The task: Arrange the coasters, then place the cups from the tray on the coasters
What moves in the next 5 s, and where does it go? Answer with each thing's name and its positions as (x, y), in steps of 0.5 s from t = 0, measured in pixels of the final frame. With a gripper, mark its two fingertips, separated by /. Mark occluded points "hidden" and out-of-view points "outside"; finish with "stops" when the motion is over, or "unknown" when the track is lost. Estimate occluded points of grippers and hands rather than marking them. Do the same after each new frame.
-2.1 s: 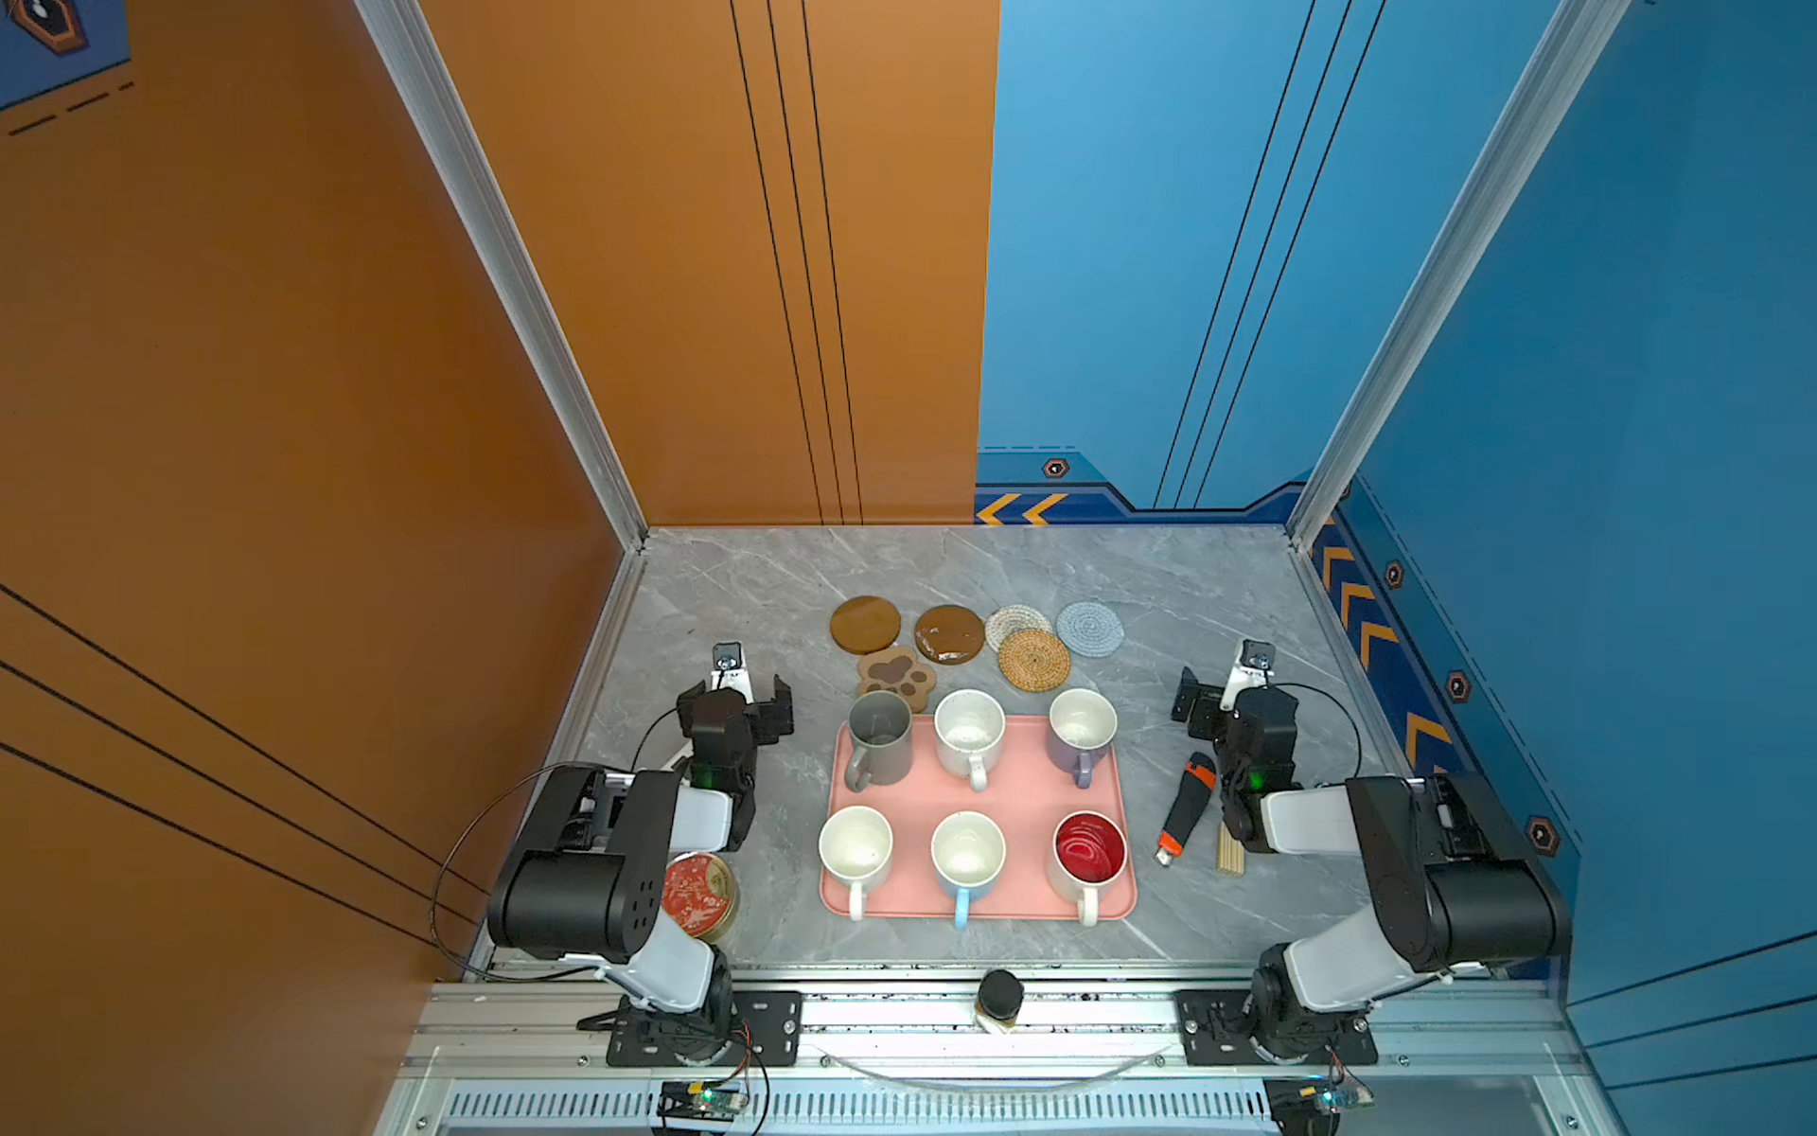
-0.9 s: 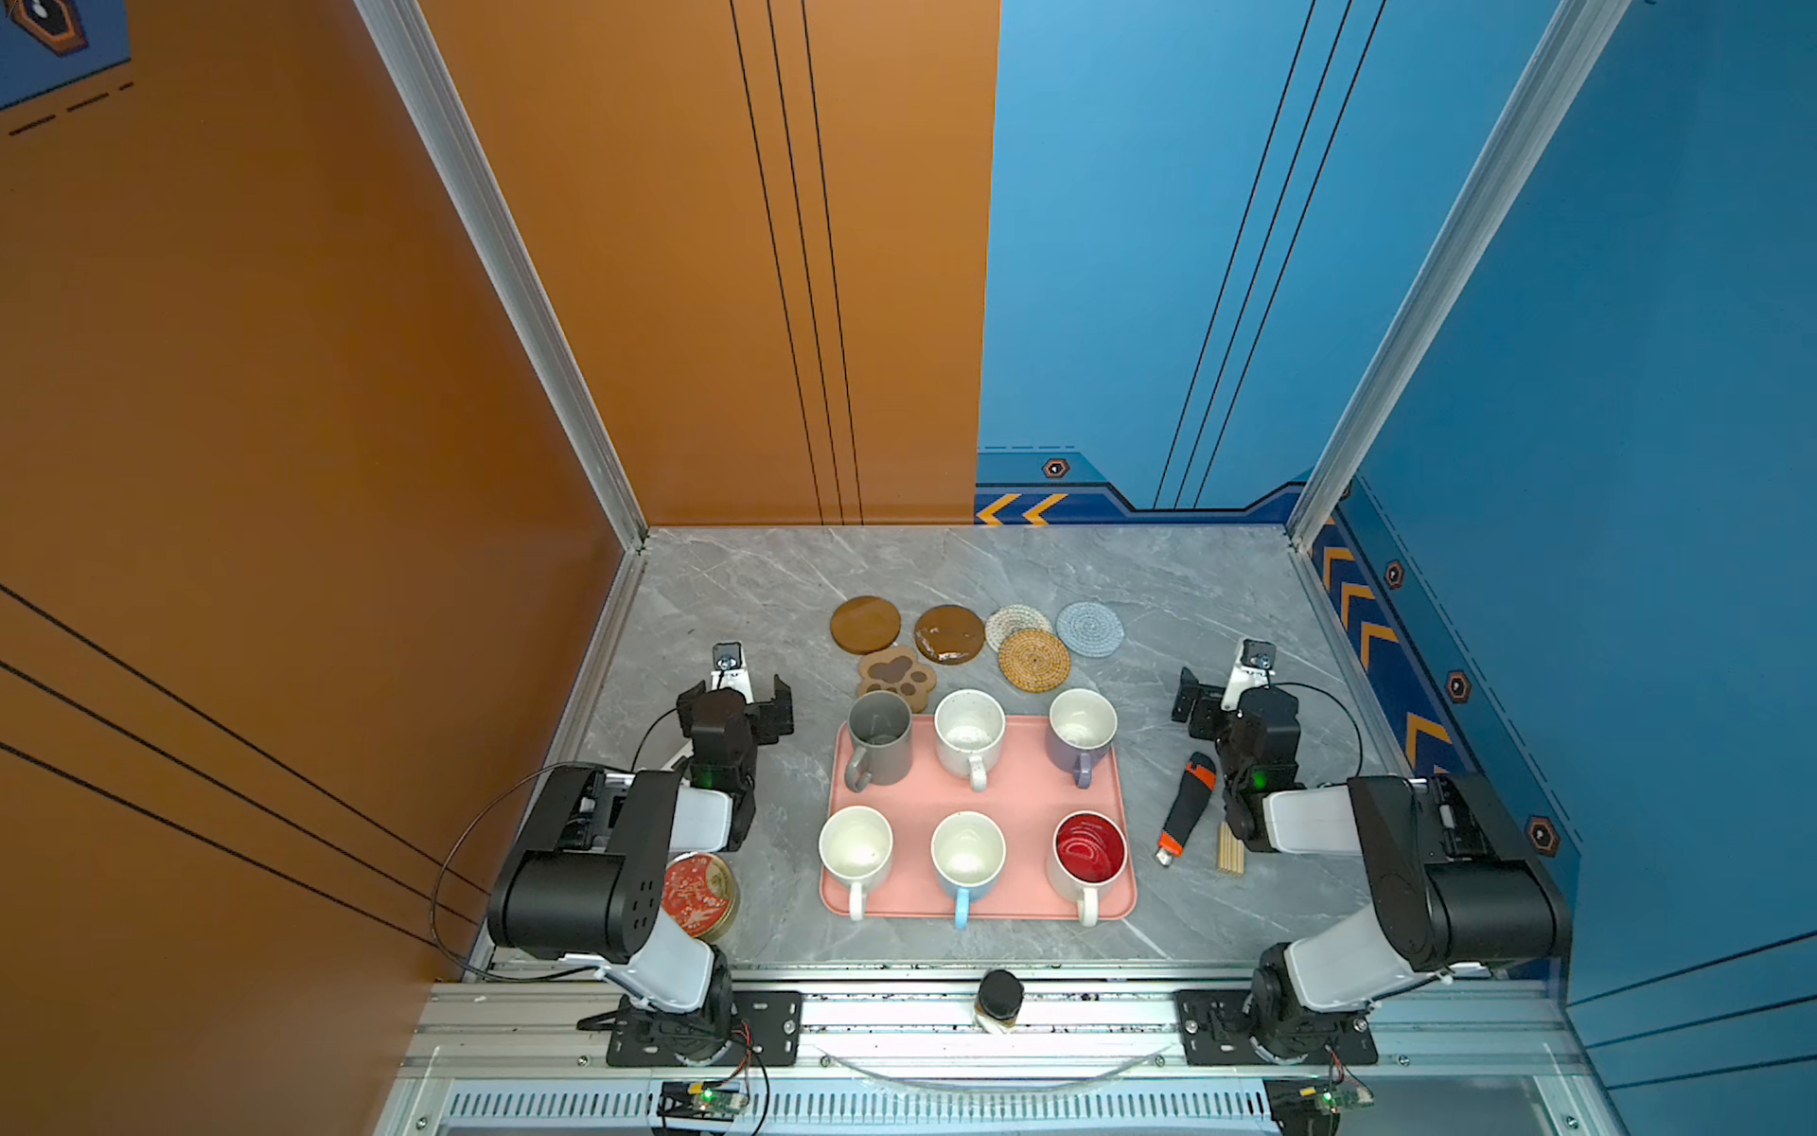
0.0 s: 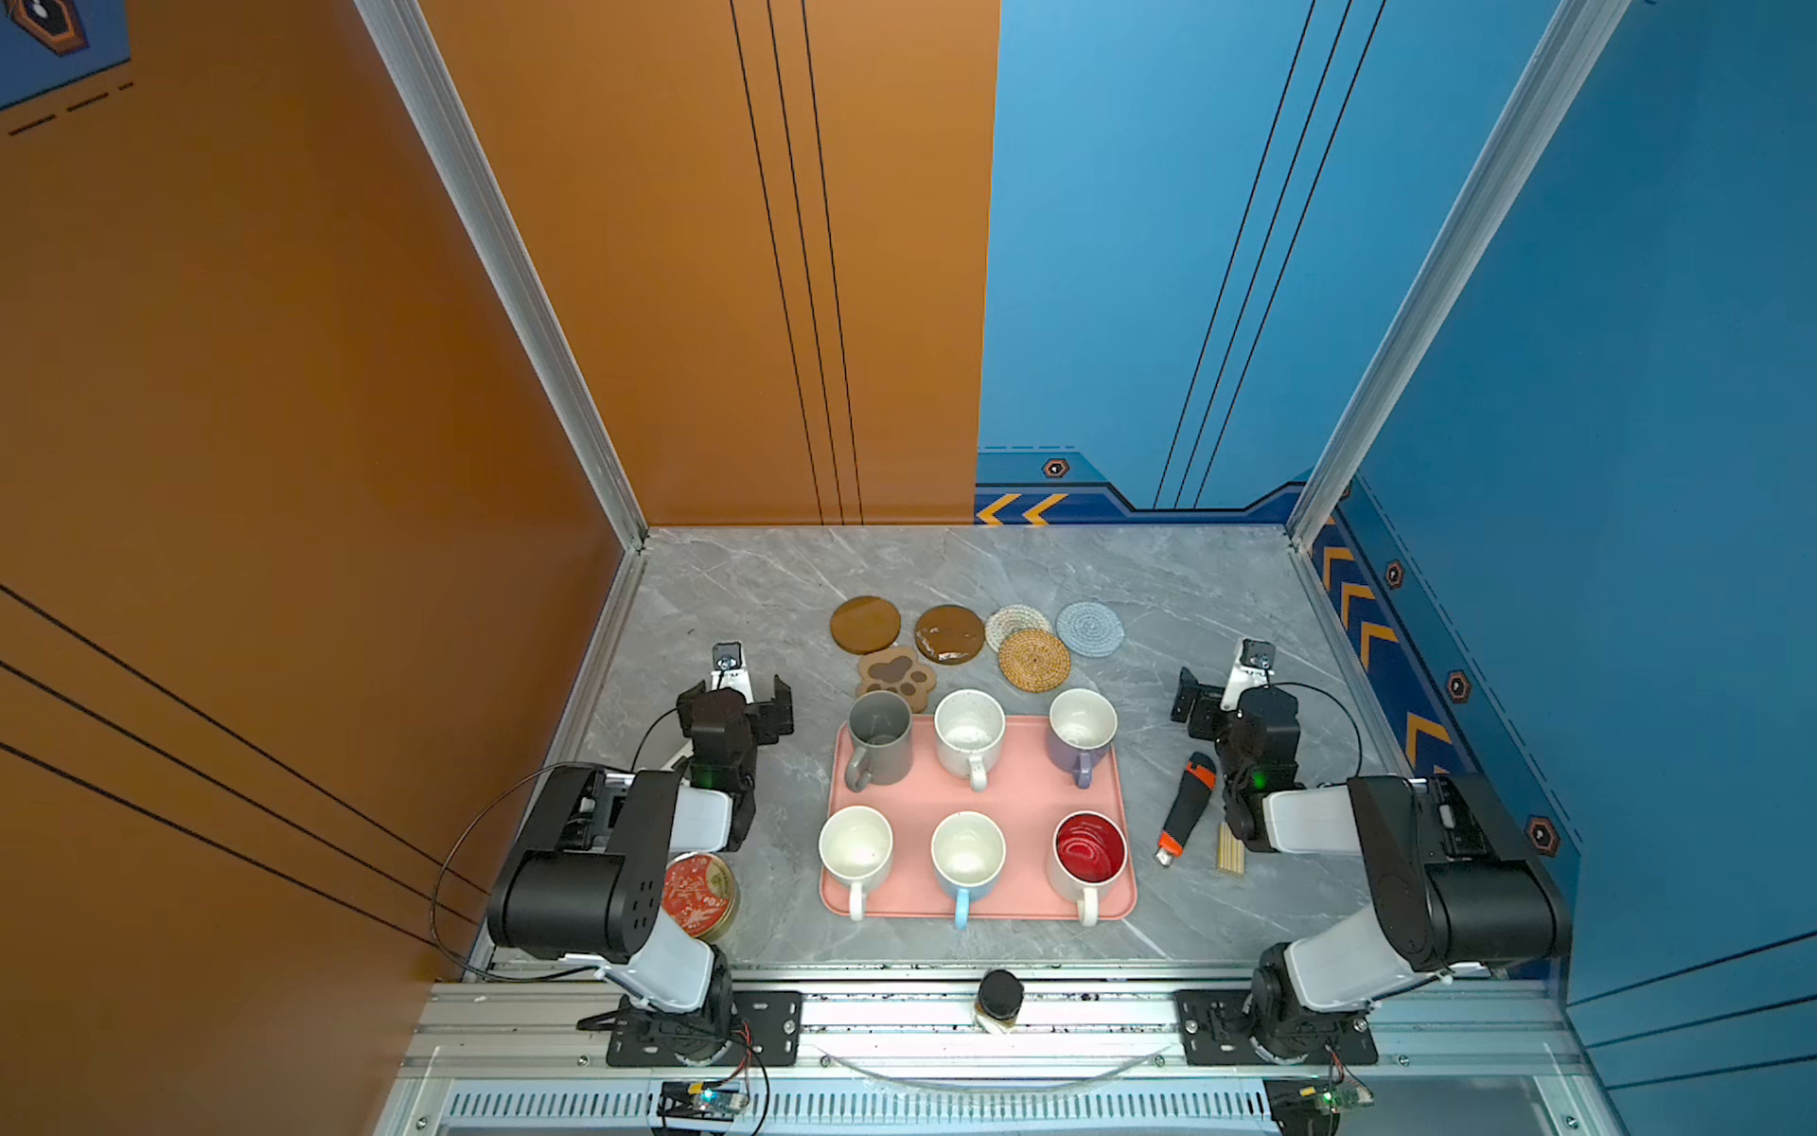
pale blue round coaster: (1090, 628) (1090, 628) (1090, 628) (1090, 628) (1091, 628) (1102, 630) (1122, 637) (1136, 645) stops
robot's left gripper: (708, 685)/(775, 680) (712, 675)/(781, 674) (755, 616)/(817, 620) (847, 662)/(893, 667) (869, 671)/(915, 677) (873, 665)/(920, 671) (862, 662)/(911, 668) (857, 672)/(906, 677) (851, 668)/(900, 673) (849, 676)/(899, 682) (848, 684)/(898, 689)
robot's right gripper: (1187, 673)/(1258, 684) (1206, 663)/(1279, 679) (1212, 606)/(1269, 615) (1131, 620)/(1143, 621) (1095, 635)/(1099, 635) (1093, 637)/(1094, 637) (1123, 642)/(1124, 643) (1146, 656)/(1147, 656) (1139, 645)/(1147, 647) (1041, 641)/(1077, 638) (1030, 665)/(1070, 656)

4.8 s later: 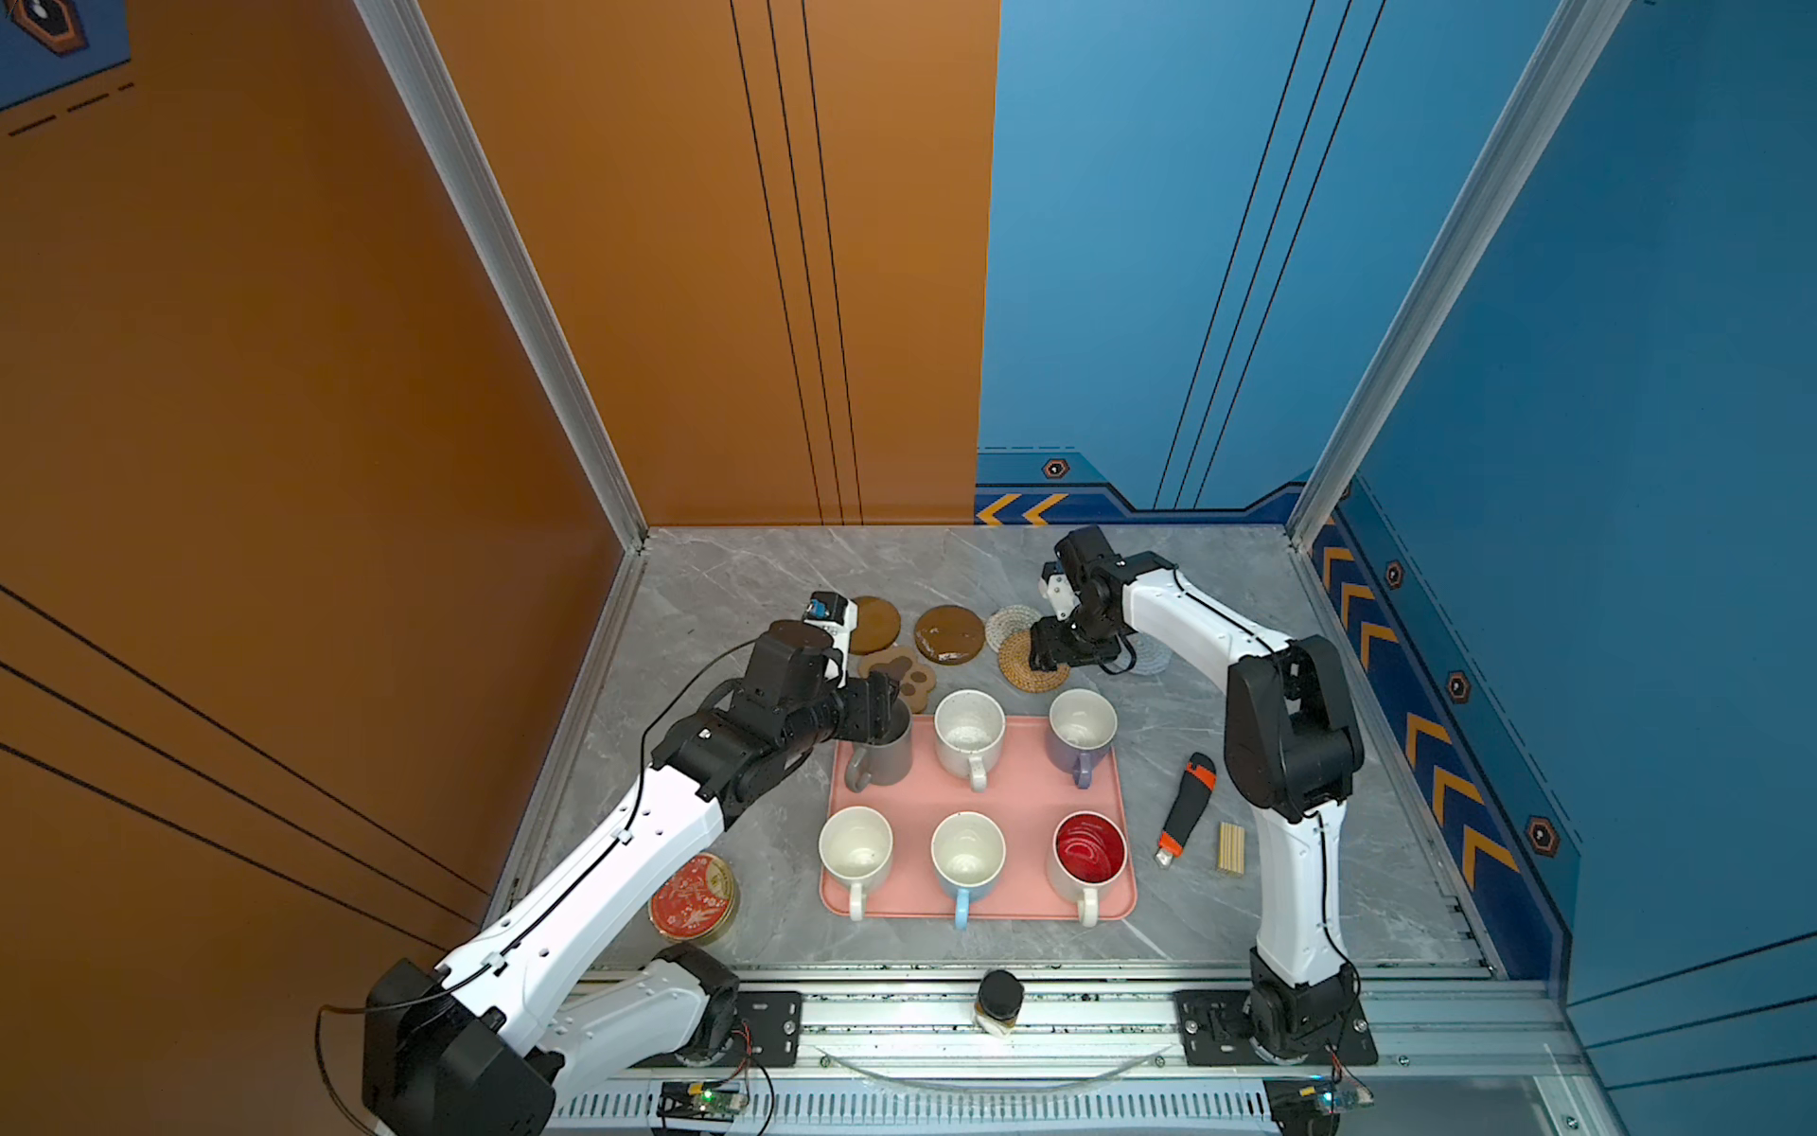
robot's right gripper: (1034, 664)/(1072, 658) (1006, 665)/(1049, 648) (1002, 669)/(1046, 647) (1000, 675)/(1045, 652) (1018, 671)/(1064, 651) (1037, 668)/(1083, 650) (1038, 647)/(1086, 632) (1014, 637)/(1063, 624) stops

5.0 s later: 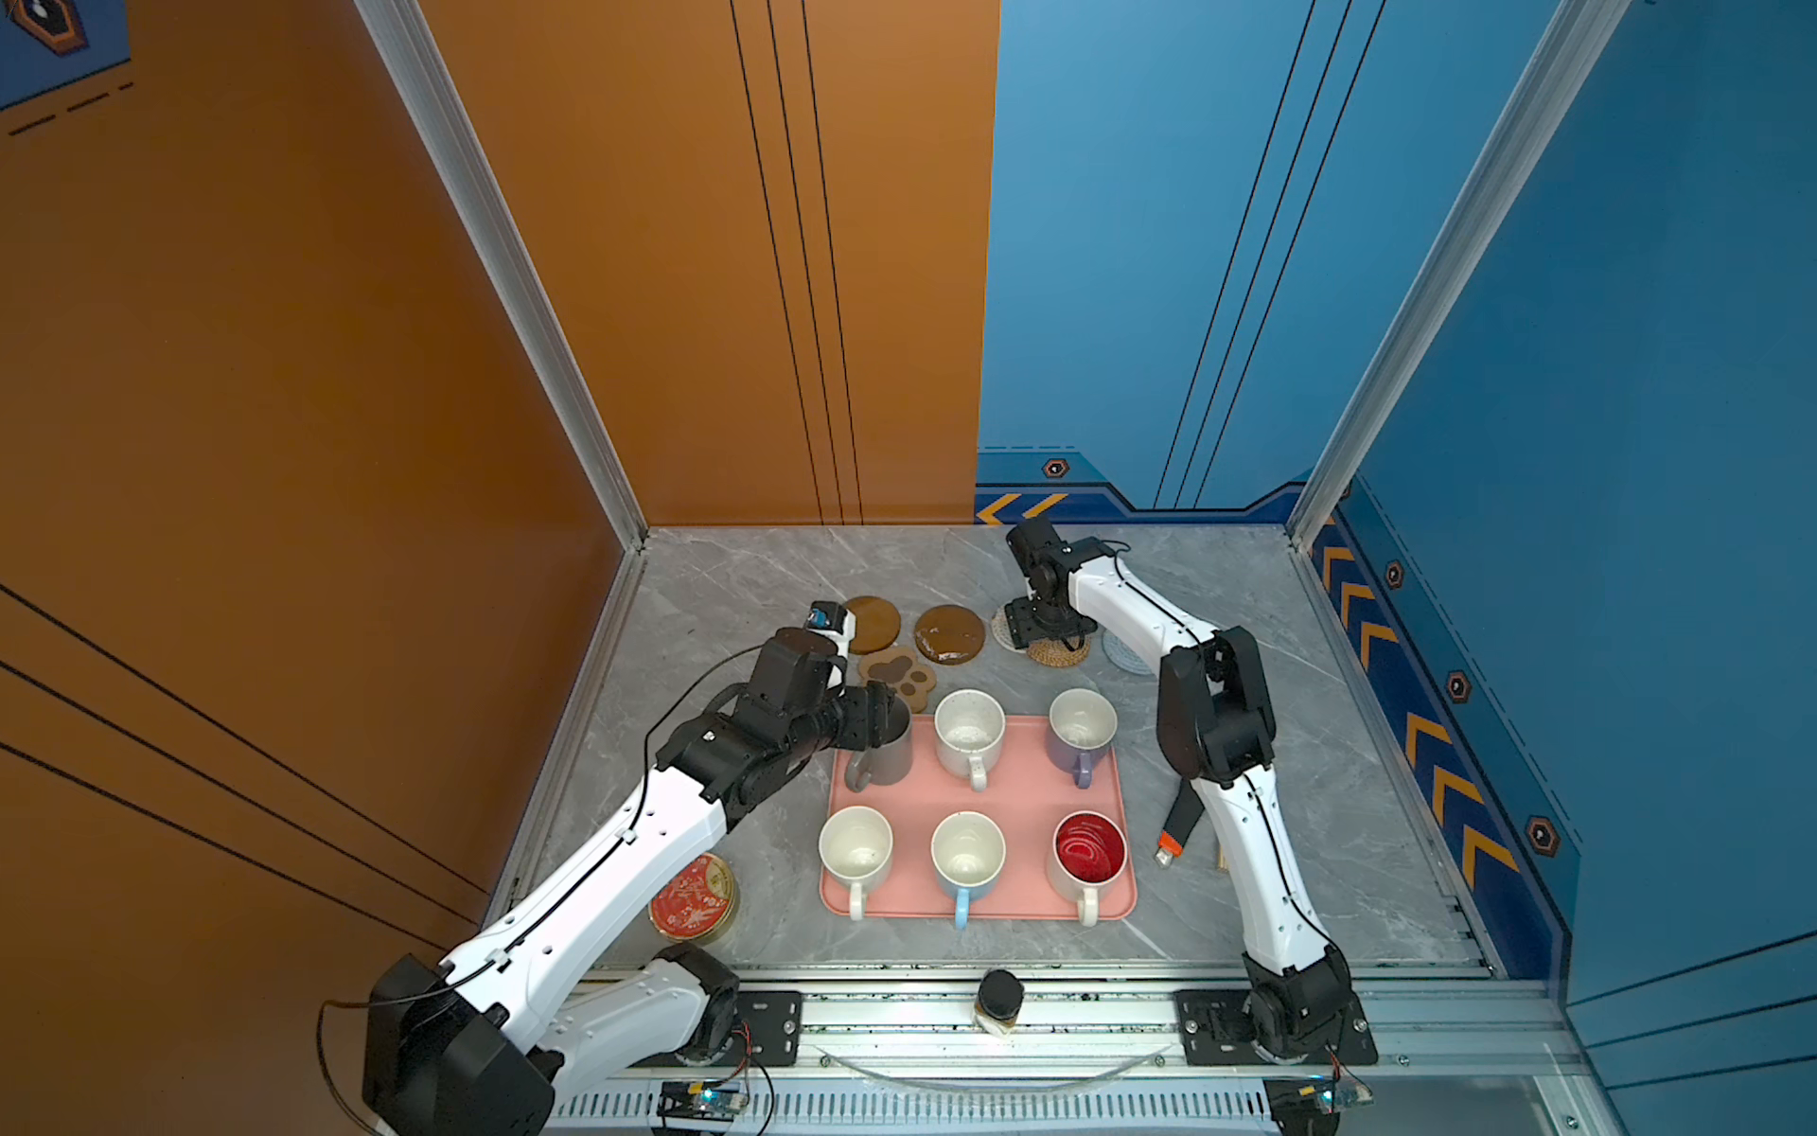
pale blue round coaster: (1136, 648) (1136, 648) (1136, 648) (1142, 648) (1146, 648) (1150, 648) (1163, 650) (1175, 650) stops
woven tan round coaster: (1056, 642) (1056, 642) (1065, 636) (1073, 630) (1076, 629) (1079, 628) (1092, 628) (1101, 630) stops
robot's right gripper: (1023, 637)/(1070, 627) (1023, 638)/(1070, 628) (1032, 638)/(1078, 629) (1050, 636)/(1089, 629) (1073, 624)/(1098, 621) (1095, 630)/(1096, 630) (1110, 632)/(1110, 632) (1121, 633)/(1122, 633) (1128, 632)/(1130, 632) (1120, 615)/(1124, 616) (1051, 596)/(1054, 597)

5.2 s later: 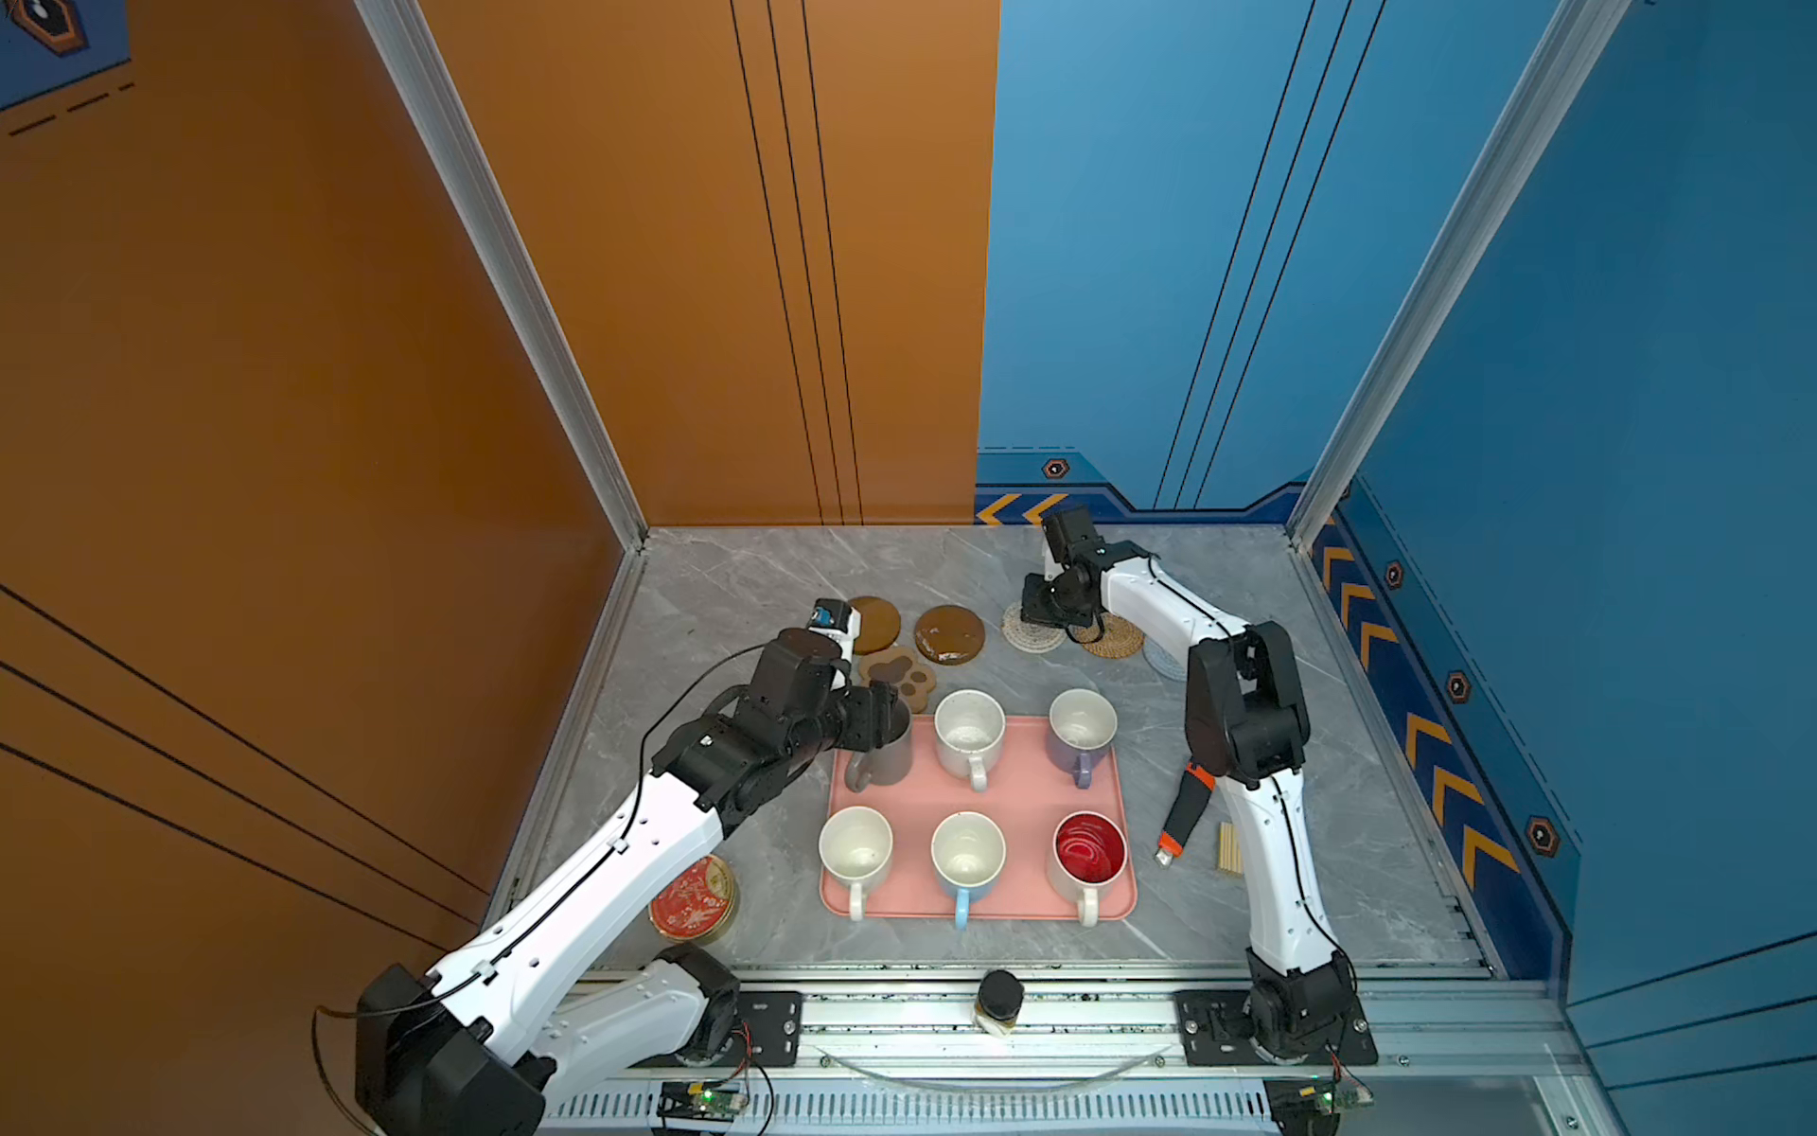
robot's left gripper: (848, 688)/(897, 695) (840, 692)/(889, 698) (839, 691)/(888, 698) (828, 616)/(883, 622) (849, 593)/(900, 607) (850, 587)/(897, 600) (854, 602)/(898, 615) (849, 604)/(891, 616) (843, 607)/(885, 618) (838, 608)/(879, 618) (869, 580)/(913, 593)
robot's right gripper: (1034, 613)/(1035, 613) (1035, 633)/(1036, 633) (1036, 633)/(1037, 634) (958, 591)/(1000, 590) (924, 629)/(975, 620) (921, 635)/(973, 626) (922, 641)/(974, 631) (918, 642)/(969, 632) (923, 648)/(975, 634) (938, 655)/(989, 638) (939, 646)/(991, 630)

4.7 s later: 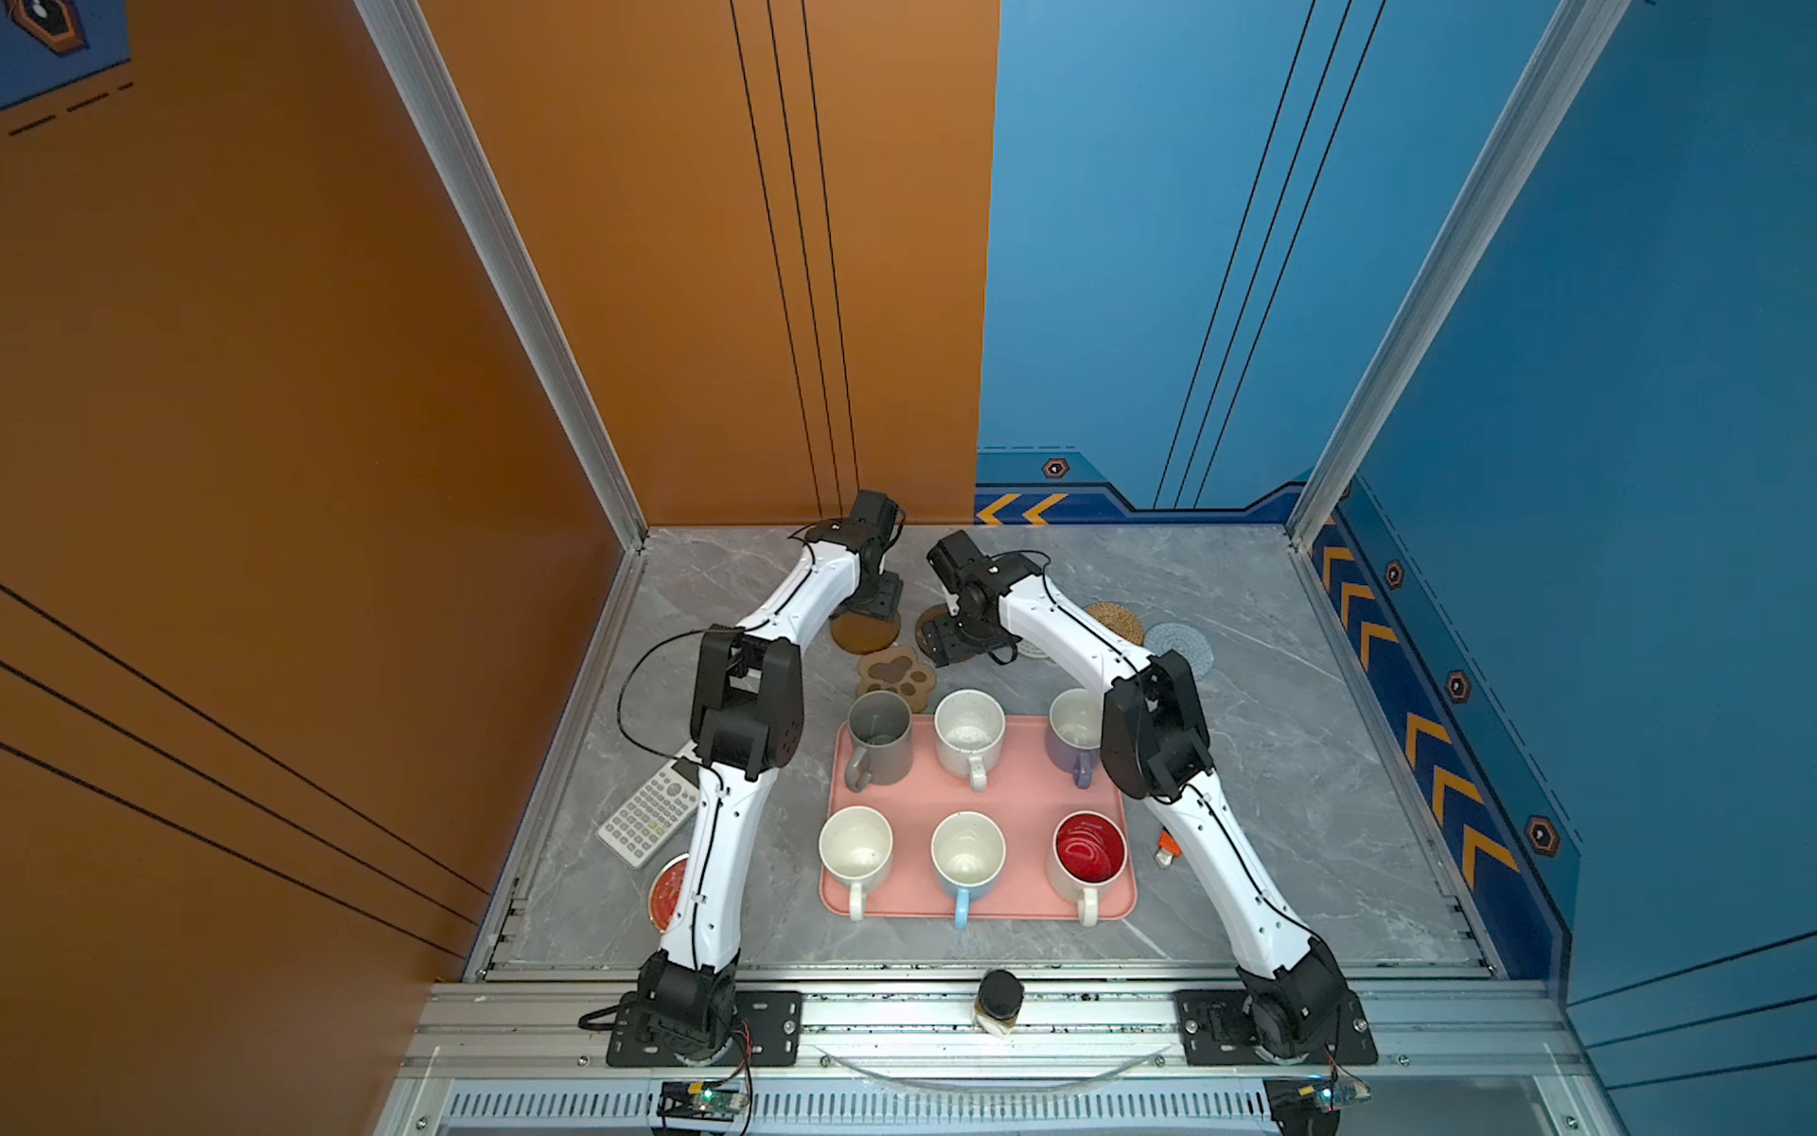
brown wooden round coaster: (866, 625) (866, 625) (863, 628) (851, 630) (839, 632) (830, 633) hidden hidden (823, 628) stops
robot's left gripper: (843, 597)/(886, 608) (873, 598)/(915, 611) (862, 600)/(900, 612) (841, 610)/(879, 621) (831, 605)/(871, 617) (889, 577)/(932, 598) (898, 642)/(936, 666) (897, 665)/(933, 690) (894, 676)/(931, 699) (889, 675)/(919, 693) (890, 655)/(911, 666)
robot's right gripper: (939, 654)/(990, 638) (940, 630)/(992, 614) (956, 626)/(1011, 612) (963, 629)/(1017, 616) (971, 629)/(1026, 616) (987, 617)/(1045, 605) (1017, 617)/(1076, 610) (1018, 623)/(1076, 617) stops

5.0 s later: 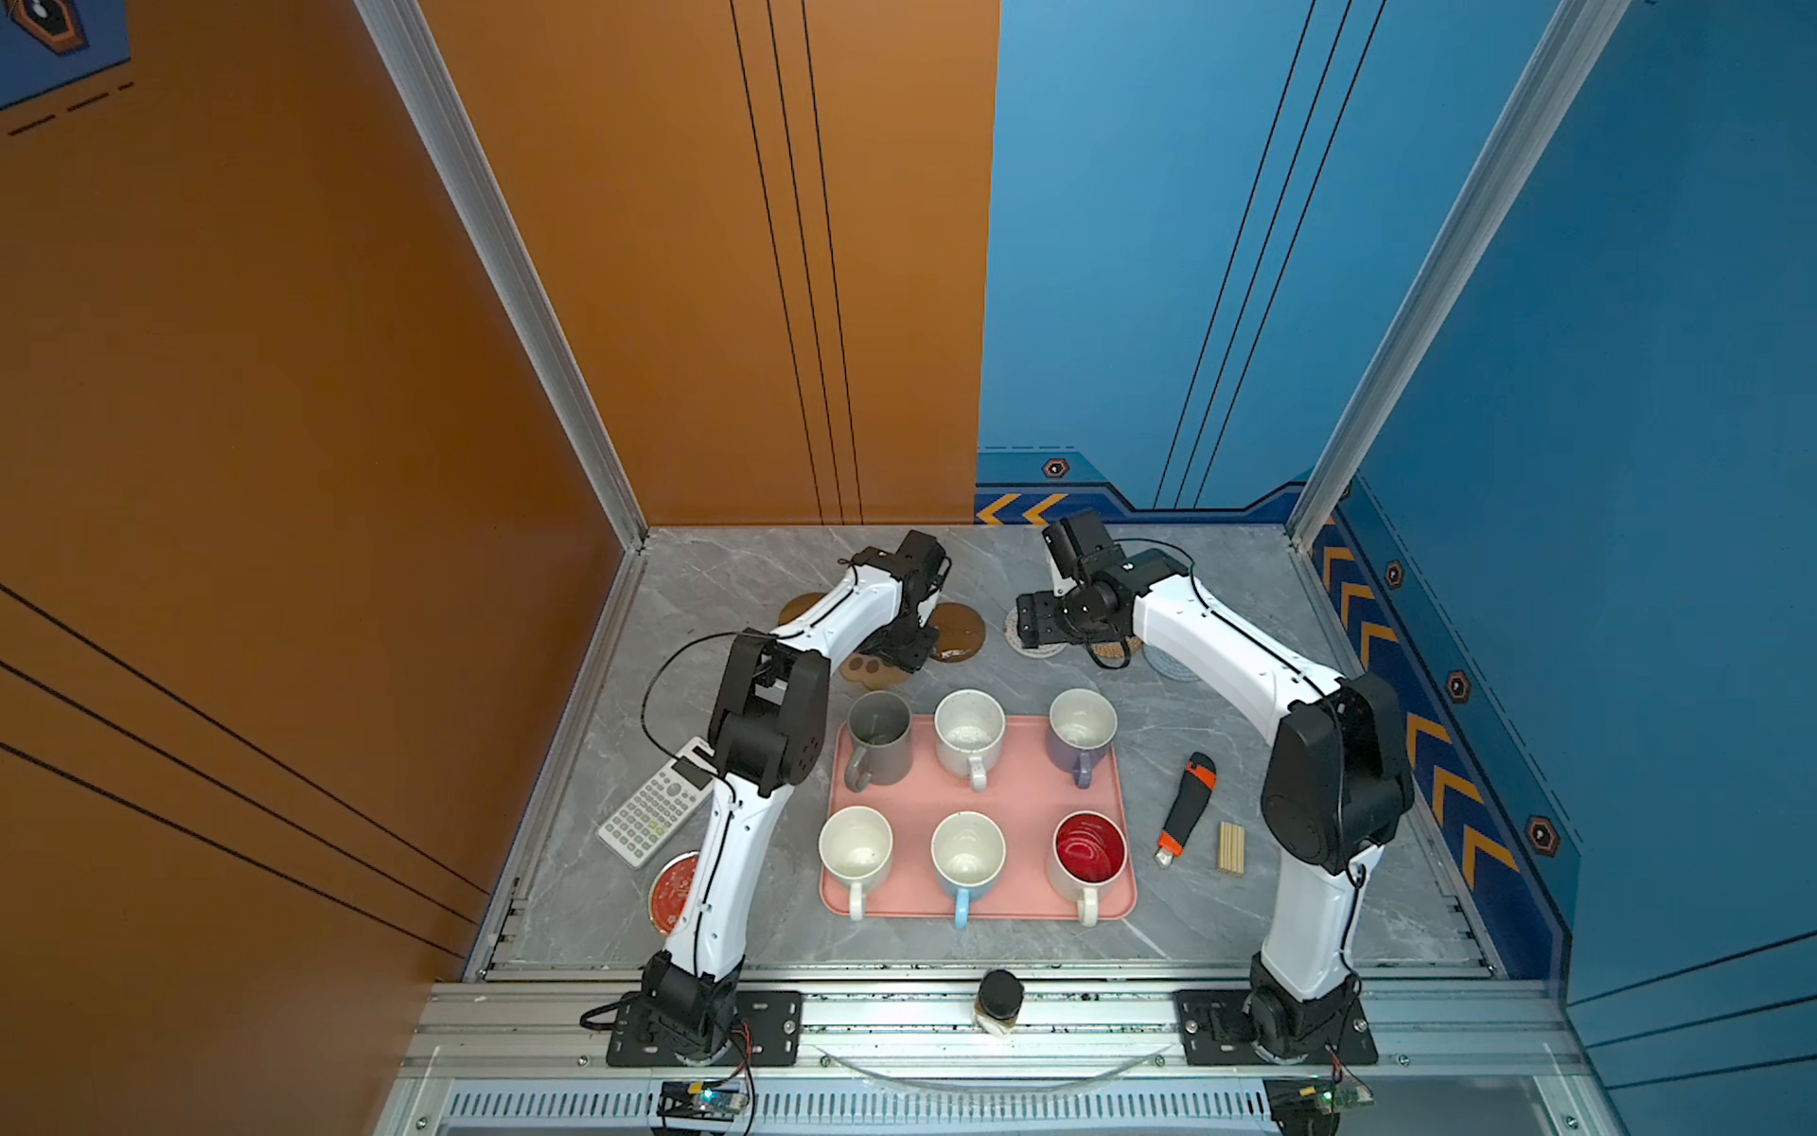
robot's left gripper: (890, 655)/(911, 666) (893, 636)/(912, 644) (894, 625)/(913, 630) (894, 615)/(922, 622) (859, 570)/(895, 578) (788, 552)/(825, 554) (792, 573)/(827, 573) (792, 571)/(827, 568) (798, 587)/(831, 584) stops
robot's right gripper: (1023, 629)/(1082, 625) (1026, 629)/(1084, 625) (1031, 625)/(1091, 622) (1036, 626)/(1095, 624) (1037, 629)/(1096, 626) (1039, 634)/(1098, 632) (1041, 640)/(1100, 640) (1041, 643)/(1100, 643) (1043, 651)/(1102, 650) stops

